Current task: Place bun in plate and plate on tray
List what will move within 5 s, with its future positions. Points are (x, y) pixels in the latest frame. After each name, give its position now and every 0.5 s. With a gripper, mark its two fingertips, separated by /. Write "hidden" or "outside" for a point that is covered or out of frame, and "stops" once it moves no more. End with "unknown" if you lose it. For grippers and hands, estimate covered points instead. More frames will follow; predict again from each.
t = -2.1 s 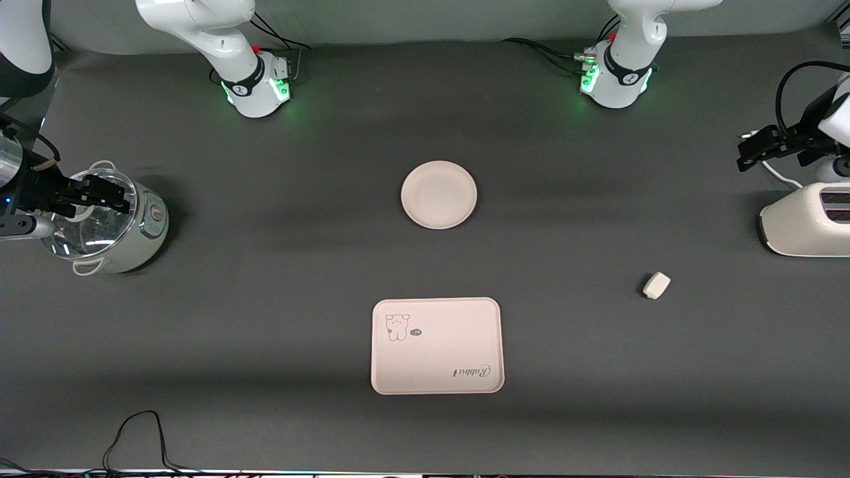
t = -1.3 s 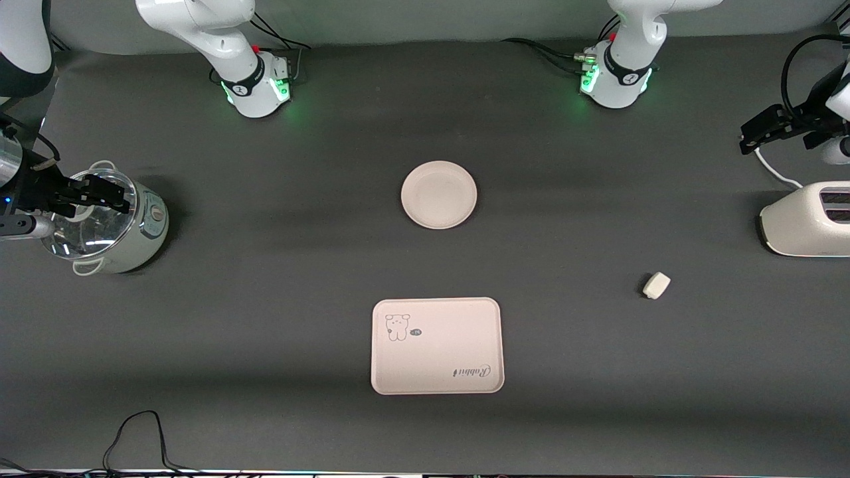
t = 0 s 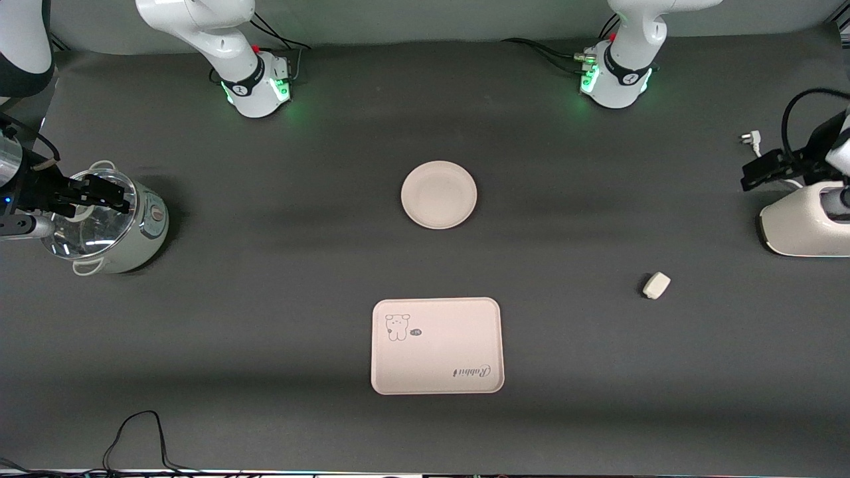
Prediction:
small white bun: (656, 285) (656, 285) (656, 285) (656, 285) (656, 286) (669, 279) (713, 250) (765, 181) (750, 170) (634, 177) (511, 174)
robot's left gripper: (746, 186)/(803, 181) (711, 230)/(761, 226) (666, 264)/(705, 260) (645, 284)/(680, 281) (642, 284)/(671, 281) (653, 283)/(663, 282) (701, 248)/(713, 247) (760, 166)/(775, 164) (750, 162)/(766, 161) (617, 175)/(632, 172) (503, 168)/(517, 165)

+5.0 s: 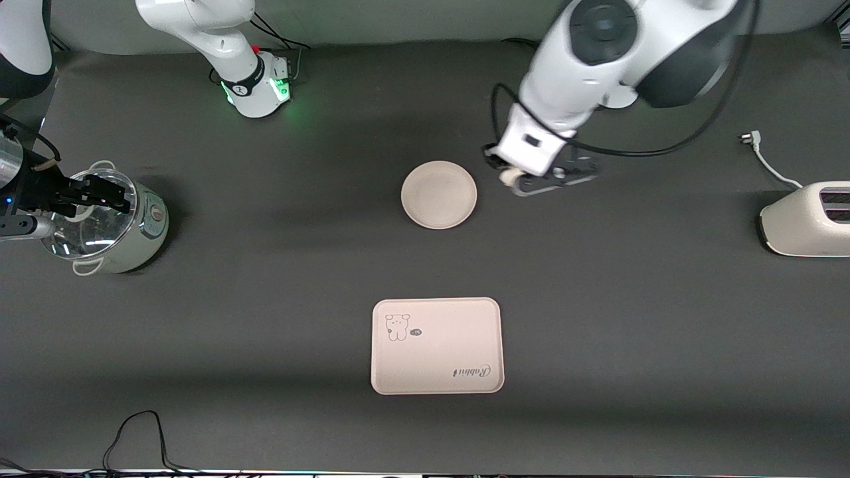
small white bun: (511, 174) hidden hidden hidden hidden (440, 190) stops
robot's left gripper: (505, 169)/(519, 165) (450, 158)/(463, 155) (441, 174)/(452, 172) (435, 189)/(446, 186) (424, 191)/(451, 183) (443, 213)/(477, 201) (551, 258)/(593, 241) (643, 269)/(690, 251) (711, 229)/(767, 213) (744, 215)/(801, 203) (742, 213)/(800, 204)
robot's right gripper: (77, 212)/(126, 209) (77, 212)/(126, 209) (77, 212)/(126, 209) (77, 212)/(127, 209) (77, 212)/(127, 209) (78, 212)/(127, 208) (103, 210)/(153, 201) (187, 187)/(237, 177) (308, 132)/(357, 124) (359, 104)/(406, 95) (372, 142)/(413, 135)

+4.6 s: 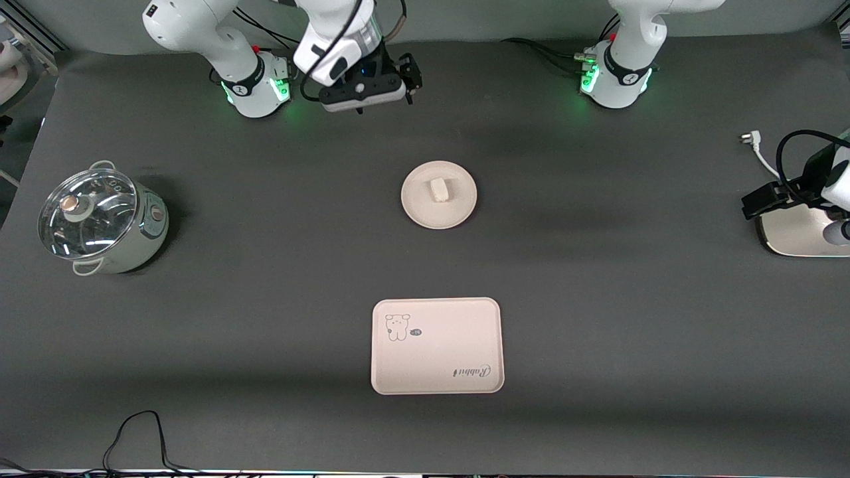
small white bun: (440, 190) (440, 190) (440, 190) (440, 190) (440, 190) (441, 190) (439, 202) (440, 197) (442, 210) (442, 271) (445, 329)
round cream plate: (438, 195) (438, 195) (438, 195) (438, 196) (439, 197) (440, 198) (438, 205) (439, 201) (440, 214) (439, 274) (443, 333)
robot's left gripper: (748, 214)/(805, 203) (740, 213)/(798, 204) (748, 209)/(805, 200) (751, 206)/(809, 197) (757, 205)/(815, 197) (755, 201)/(813, 193) stops
robot's right gripper: (363, 110)/(408, 101) (373, 152)/(413, 146) (381, 186)/(414, 180) (386, 200)/(418, 195) (390, 203)/(417, 199) (404, 203)/(406, 203) (403, 207)/(404, 207) (396, 201)/(397, 201) (396, 209)/(398, 209) (391, 275)/(392, 275) (398, 334)/(399, 334)

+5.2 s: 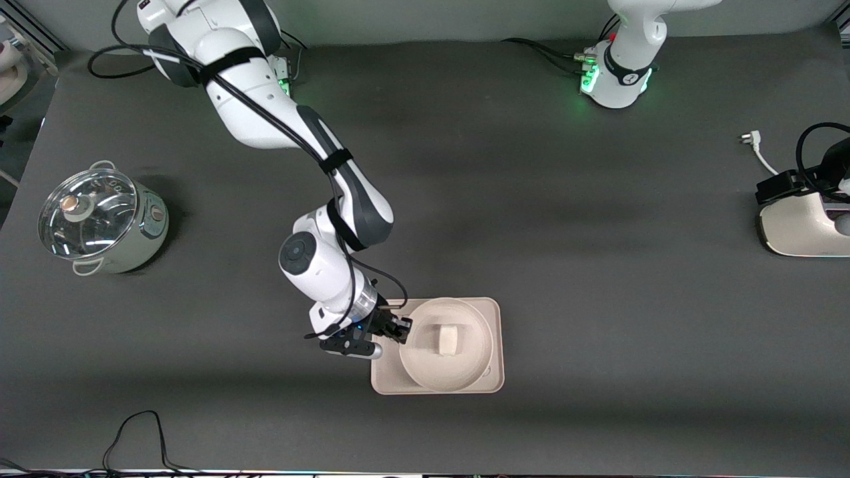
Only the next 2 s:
robot's left gripper: (761, 199)/(819, 190) (761, 199)/(819, 190) (761, 199)/(819, 190) (761, 199)/(819, 190) (762, 182)/(821, 173)
robot's right gripper: (401, 340)/(403, 340) (400, 345)/(402, 346) (393, 345)/(410, 347) (382, 342)/(415, 345) (313, 306)/(352, 310)

